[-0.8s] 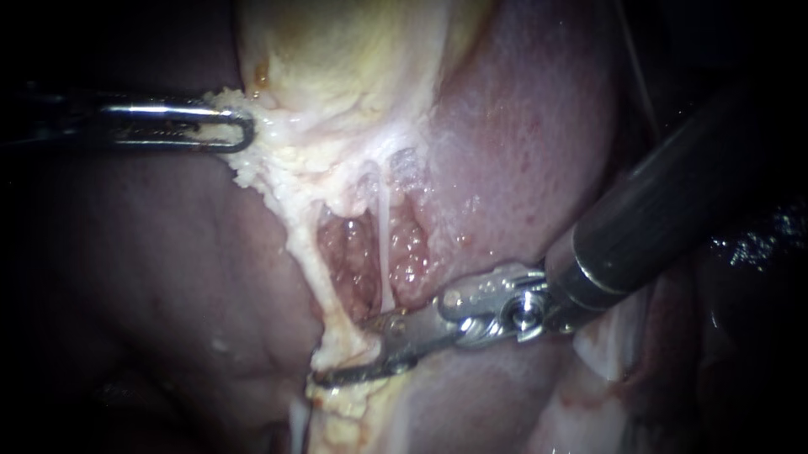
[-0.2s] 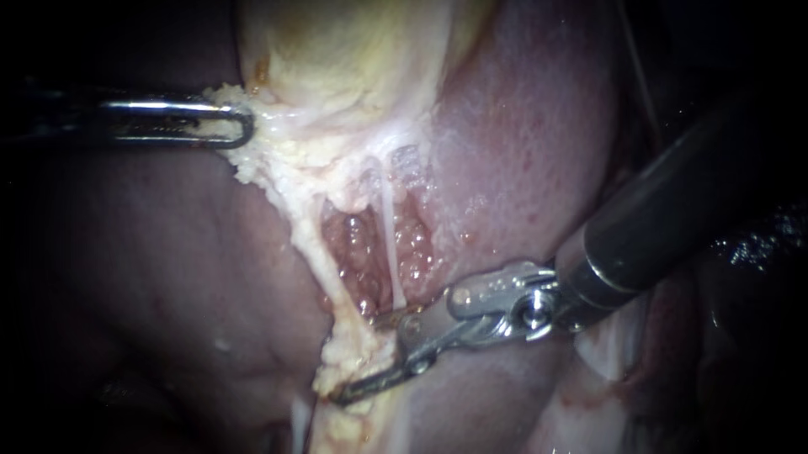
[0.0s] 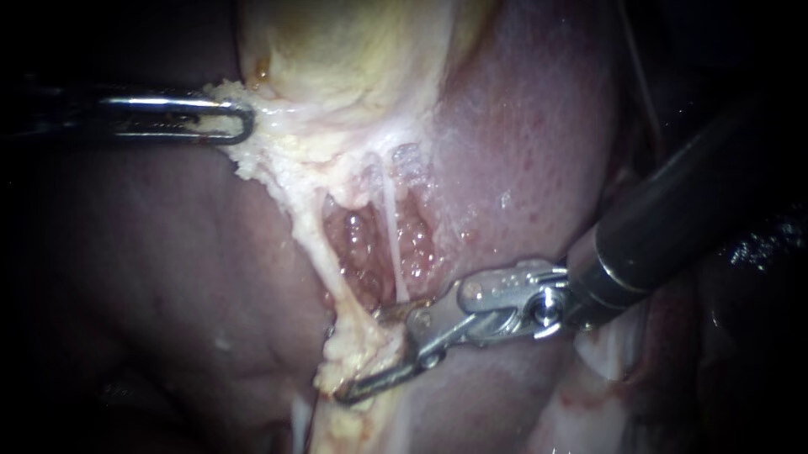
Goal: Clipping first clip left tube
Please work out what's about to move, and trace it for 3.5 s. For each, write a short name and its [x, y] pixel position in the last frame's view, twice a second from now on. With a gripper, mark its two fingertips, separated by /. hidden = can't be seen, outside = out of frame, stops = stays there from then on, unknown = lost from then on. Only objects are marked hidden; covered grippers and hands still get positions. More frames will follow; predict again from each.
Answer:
whitish duct tube: [332, 277] [326, 276] [320, 276] [313, 282] [306, 288] stops
right gripper: [337, 397]/[342, 324] [324, 383]/[321, 314] [311, 374]/[302, 309] [298, 391]/[288, 324] [285, 407]/[274, 340] [275, 399]/[267, 347] [268, 376]/[263, 349] [265, 368]/[261, 353]

